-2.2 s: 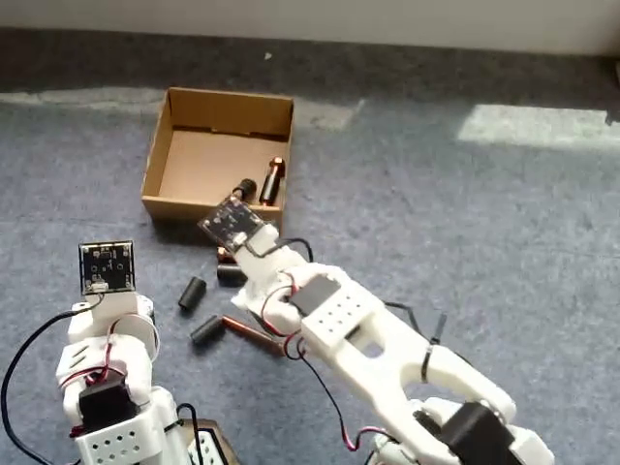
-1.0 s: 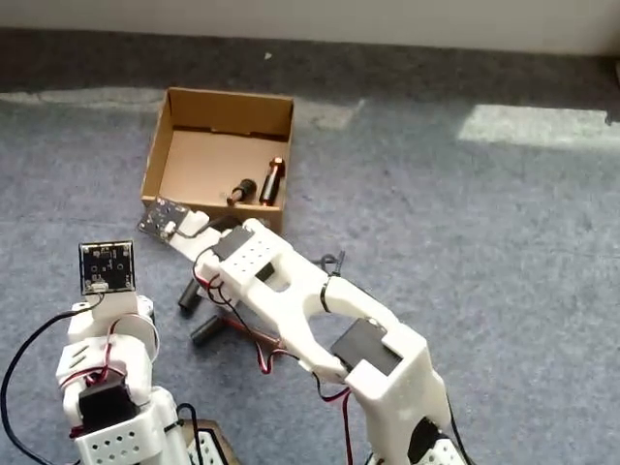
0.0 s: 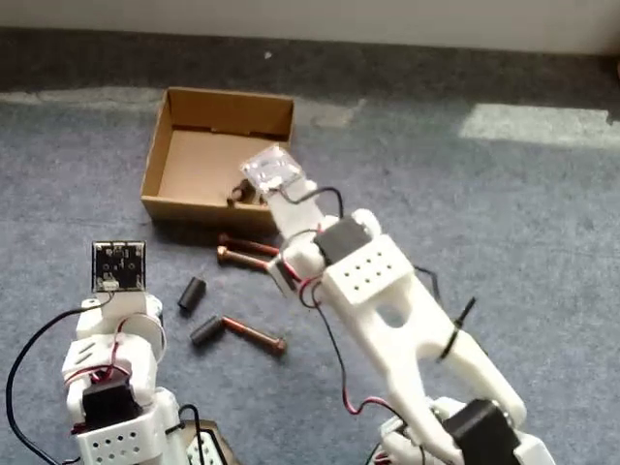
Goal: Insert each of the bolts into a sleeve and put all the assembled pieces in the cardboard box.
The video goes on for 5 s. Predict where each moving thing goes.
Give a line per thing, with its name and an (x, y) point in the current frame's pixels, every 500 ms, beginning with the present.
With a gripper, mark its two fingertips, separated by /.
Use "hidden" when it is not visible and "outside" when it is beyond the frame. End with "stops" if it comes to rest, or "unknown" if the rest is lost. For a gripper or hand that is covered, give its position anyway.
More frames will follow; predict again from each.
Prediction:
black sleeve: hidden (378, 256) (386, 260) (396, 263) (402, 263) (409, 263) (411, 263) (405, 260) (361, 254) (313, 258) (297, 260)
copper bolt: (255, 335) (255, 335) (255, 335) hidden hidden hidden hidden hidden (251, 237) (245, 218) (254, 221)
black sleeve: (207, 331) (207, 331) (207, 331) hidden hidden hidden hidden hidden (196, 358) stops
left gripper: (131, 306)/(142, 308) (147, 304)/(159, 307) (171, 299)/(184, 305) (198, 302)/(208, 313) (225, 314)/(228, 329) (251, 325)/(248, 345) (255, 319)/(253, 334) (251, 281)/(257, 291) (242, 229)/(259, 236) (232, 206)/(256, 213) (241, 208)/(266, 215)
right gripper: (289, 256)/(306, 245) (345, 259)/(364, 256) (375, 262)/(396, 265) (384, 263)/(405, 267) (391, 262)/(412, 267) (398, 262)/(419, 267) (399, 262)/(420, 267) (393, 258)/(415, 264) (348, 252)/(372, 250) (301, 261)/(323, 247) (285, 265)/(306, 245)

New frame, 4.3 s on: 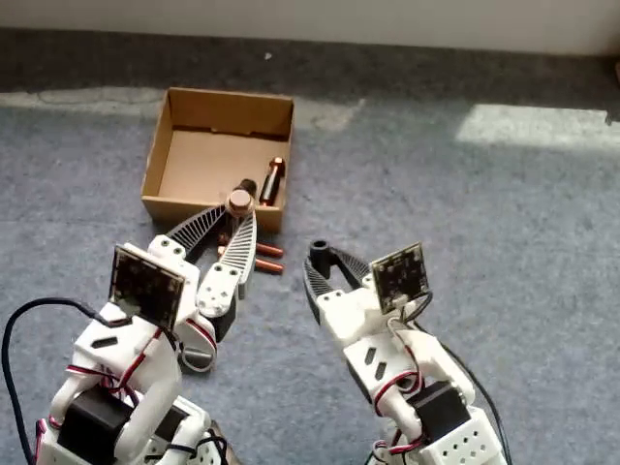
black sleeve: (320, 258) (303, 260) (287, 261) (270, 270) (269, 269) (269, 269) (274, 265) (300, 266) (307, 249) (283, 204) (254, 151)
copper bolt: (241, 217) (250, 220) (259, 222) (264, 220) (256, 217) (260, 224) (269, 248) (299, 266) (307, 252) (284, 208) (255, 157)
left gripper: (229, 205)/(252, 212) (238, 207)/(262, 214) (246, 209)/(272, 216) (252, 205)/(279, 212) (242, 204)/(269, 209) (247, 210)/(273, 217) (241, 216)/(283, 233) (188, 224)/(226, 234) (156, 264)/(176, 266) (155, 288)/(169, 291) (152, 288)/(166, 291)
right gripper: (307, 259)/(330, 248) (291, 264)/(313, 246) (276, 268)/(296, 244) (259, 279)/(281, 253) (257, 280)/(276, 249) (257, 278)/(277, 248) (263, 274)/(284, 246) (289, 270)/(312, 253) (294, 252)/(318, 241) (270, 208)/(294, 199) (241, 154)/(265, 146)

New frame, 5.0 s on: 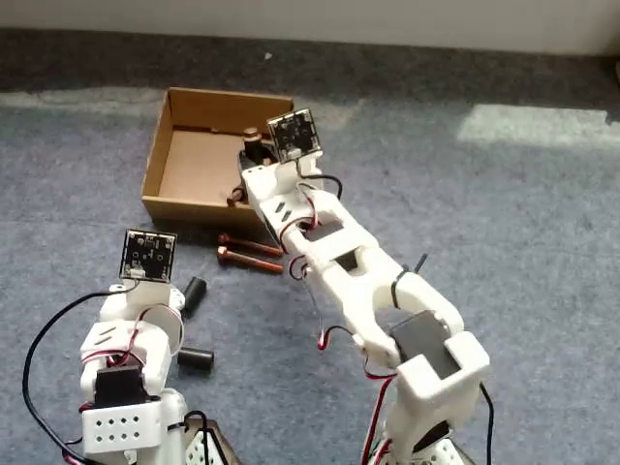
black sleeve: (254, 151) (254, 158) (255, 165) stops
copper bolt: (255, 157) (255, 166) (256, 174) stops
black sleeve: (192, 294) (192, 294) (192, 294) hidden hidden hidden hidden hidden hidden hidden (358, 290)
copper bolt with black sleeve: (242, 192) (224, 186) (205, 180) (209, 183) (218, 192) (222, 196) stops
left gripper: (152, 288)/(166, 291) (121, 291)/(134, 290) (89, 294)/(103, 290) (61, 306)/(74, 298) (56, 308)/(70, 299) (56, 308)/(70, 299) (56, 308)/(70, 299) (82, 294)/(97, 288) (124, 271)/(143, 268) (170, 257)/(196, 257) (205, 262)/(235, 258)
right gripper: (241, 154)/(265, 146) (238, 215)/(269, 206) (235, 275)/(272, 265) (188, 297)/(224, 293) (177, 301)/(212, 300) (179, 295)/(211, 297) (186, 290)/(210, 292) (227, 289)/(247, 290) (290, 288)/(310, 288) (338, 289)/(358, 290) (349, 291)/(369, 293)

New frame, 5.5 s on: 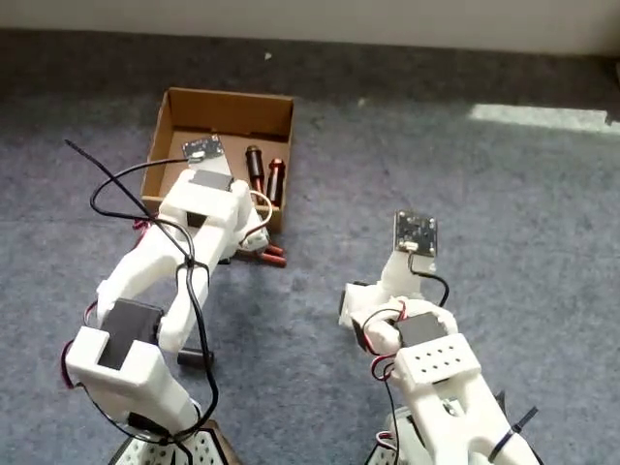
copper bolt: (252, 255) (252, 254) (250, 255) (249, 260) (251, 256) (246, 275) (246, 275) (246, 275) (245, 270) (231, 262) (205, 256)
left gripper: (222, 262)/(254, 253) (221, 263)/(252, 254) (201, 262)/(224, 252) (212, 268)/(247, 259) (216, 261)/(252, 253) (188, 278)/(213, 269) (196, 262)/(215, 256) (207, 266)/(223, 267) (205, 280)/(227, 287) (182, 262)/(208, 264) (167, 247)/(188, 246)

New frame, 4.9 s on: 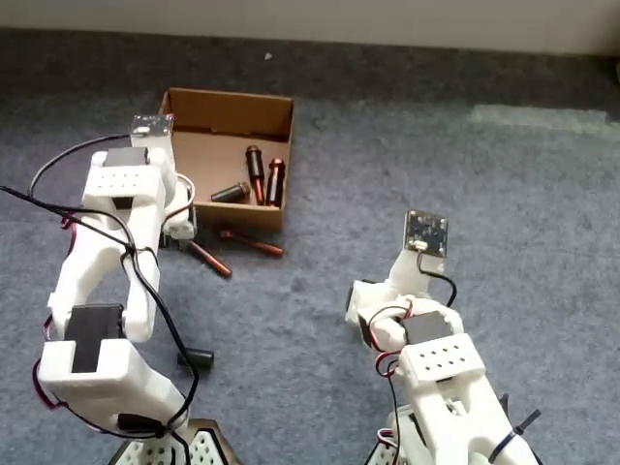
black sleeve: (368, 288) (368, 288) (368, 288) (369, 287) (354, 285) (314, 284) (268, 281) (252, 280) (252, 273) (252, 265) (259, 241)
copper bolt: (205, 256) (203, 255) (201, 254) (191, 254) (177, 241) (177, 208) (192, 207) (216, 213) (231, 228) (245, 245) (257, 235)
left gripper: (166, 246)/(187, 245) (170, 251)/(192, 248) (175, 255)/(197, 251) (173, 255)/(192, 250) (167, 239)/(183, 235) (169, 210)/(188, 206) (184, 203)/(207, 201) (207, 208)/(232, 208) (220, 219)/(250, 221) (229, 231)/(265, 235) (194, 248)/(229, 250)
right gripper: (358, 288)/(379, 291) (358, 288)/(379, 291) (358, 288)/(379, 291) (358, 287)/(380, 289) (341, 287)/(364, 283) (301, 289)/(324, 275) (256, 287)/(278, 269) (240, 292)/(261, 265) (241, 287)/(264, 259) (245, 279)/(270, 252) (251, 253)/(276, 230)

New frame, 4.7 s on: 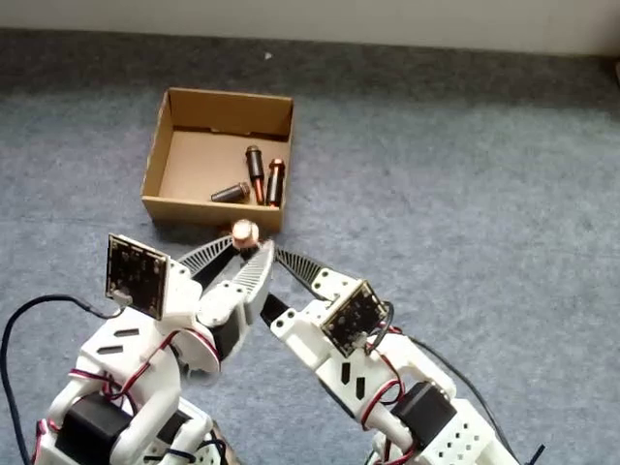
black sleeve: (253, 262) (263, 228) (273, 195) (253, 164) hidden (237, 196) stops
copper bolt: (250, 252) (262, 223) (274, 195) (254, 168) (241, 170) (240, 179) stops
black sleeve: (196, 358) (196, 358) (196, 358) (196, 358) (196, 358) (196, 358) (194, 356) (191, 352) (188, 349) hidden hidden
copper bolt with black sleeve: (222, 196) (222, 196) (222, 196) (222, 196) (213, 189) (208, 184) stops
left gripper: (232, 236)/(271, 241) (169, 256)/(201, 256) (106, 276)/(130, 271) (91, 280)/(114, 274) (77, 288)/(100, 280) (58, 298)/(79, 287) (45, 302)/(66, 290) (36, 305)/(57, 293) (27, 308)/(47, 295) (25, 309)/(46, 295) (23, 311)/(43, 298)
right gripper: (247, 276)/(272, 249) (254, 237)/(278, 218) (260, 199)/(285, 187) (240, 167)/(265, 159) (228, 153)/(260, 146) (203, 249)/(234, 230) (188, 324)/(213, 297) (189, 340)/(211, 313) (190, 357)/(208, 329) (187, 353)/(203, 327) (184, 359)/(196, 332)

